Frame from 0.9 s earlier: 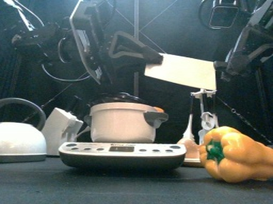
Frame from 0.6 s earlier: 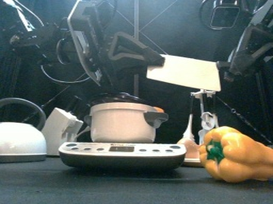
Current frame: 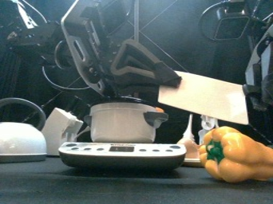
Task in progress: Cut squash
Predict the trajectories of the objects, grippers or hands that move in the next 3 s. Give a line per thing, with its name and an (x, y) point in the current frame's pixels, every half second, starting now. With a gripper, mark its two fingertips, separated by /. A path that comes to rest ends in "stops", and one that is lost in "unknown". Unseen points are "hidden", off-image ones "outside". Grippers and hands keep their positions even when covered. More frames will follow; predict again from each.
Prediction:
toy cleaver: (208, 97) (211, 98) (213, 91) (225, 105) (225, 112) (228, 116) (229, 120)
left gripper: (180, 82)/(178, 80) (184, 84)/(182, 82) (187, 80)/(184, 79) (200, 95)/(196, 92) (200, 103)/(196, 100) (202, 106)/(198, 103) (204, 111)/(199, 108)
right gripper: (259, 106)/(253, 103) (263, 106)/(256, 103) (263, 97)/(256, 95) (271, 110)/(267, 107) (271, 117)/(269, 113) (271, 120)/(271, 117) (271, 125)/(271, 122)

